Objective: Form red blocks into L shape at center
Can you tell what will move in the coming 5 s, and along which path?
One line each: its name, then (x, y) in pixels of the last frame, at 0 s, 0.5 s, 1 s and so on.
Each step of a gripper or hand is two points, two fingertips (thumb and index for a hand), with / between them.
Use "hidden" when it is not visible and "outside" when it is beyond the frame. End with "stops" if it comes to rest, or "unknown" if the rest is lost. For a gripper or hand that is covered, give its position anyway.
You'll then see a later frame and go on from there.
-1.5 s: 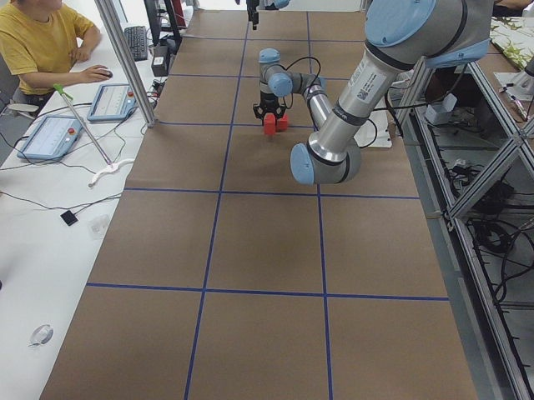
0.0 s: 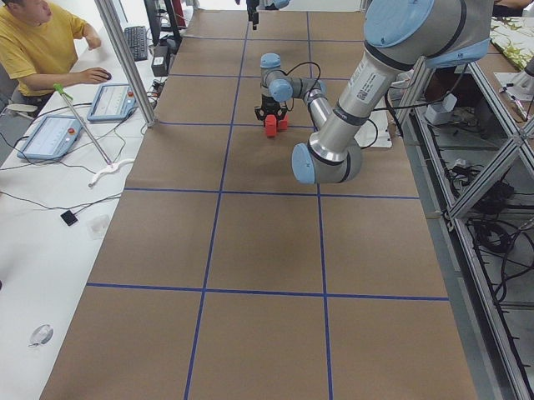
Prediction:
hand on the right: (88, 43)/(93, 48) (101, 47)/(108, 49) (114, 50)/(123, 50) (124, 53)/(134, 51) (124, 53)/(135, 51) (125, 53)/(136, 51) (127, 53)/(138, 51) (130, 53)/(140, 51) (120, 55)/(127, 55) (116, 56)/(122, 58) (116, 57)/(121, 58)
robot's left gripper: (265, 127)/(276, 127) (266, 127)/(277, 127) (266, 127)/(277, 127) (266, 127)/(277, 127) (266, 127)/(277, 128) (266, 127)/(277, 127) (266, 128)/(277, 128) (266, 127)/(277, 127) (266, 126)/(277, 126) (262, 118)/(280, 120) (254, 108)/(272, 111)

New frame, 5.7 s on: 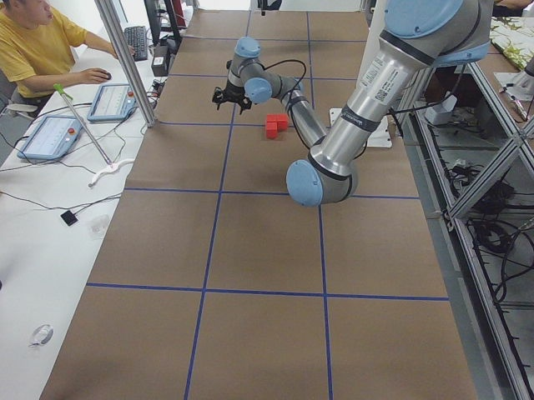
hand on the left: (103, 71)/(111, 75) (103, 71)/(111, 75) (103, 71)/(111, 75) (103, 70)/(110, 75) (102, 70)/(110, 74) (103, 71)/(110, 75) (103, 71)/(111, 75) (103, 70)/(111, 74) (84, 52)/(89, 58) (64, 35)/(68, 42) outside
hand on the right: (115, 57)/(120, 58) (122, 53)/(129, 54) (129, 49)/(137, 49) (131, 47)/(140, 46) (130, 47)/(139, 46) (131, 47)/(139, 46) (130, 48)/(139, 46) (127, 49)/(136, 47) (99, 38)/(106, 39) (74, 26)/(78, 32) outside
robot's left gripper: (218, 110)/(238, 114) (186, 123)/(208, 132) (169, 124)/(191, 134) (156, 151)/(181, 157) (166, 194)/(188, 186) (194, 256)/(205, 233) (228, 284)/(233, 256) (239, 310)/(243, 277) (239, 311)/(239, 279) (237, 310)/(238, 278) (236, 307)/(238, 275)

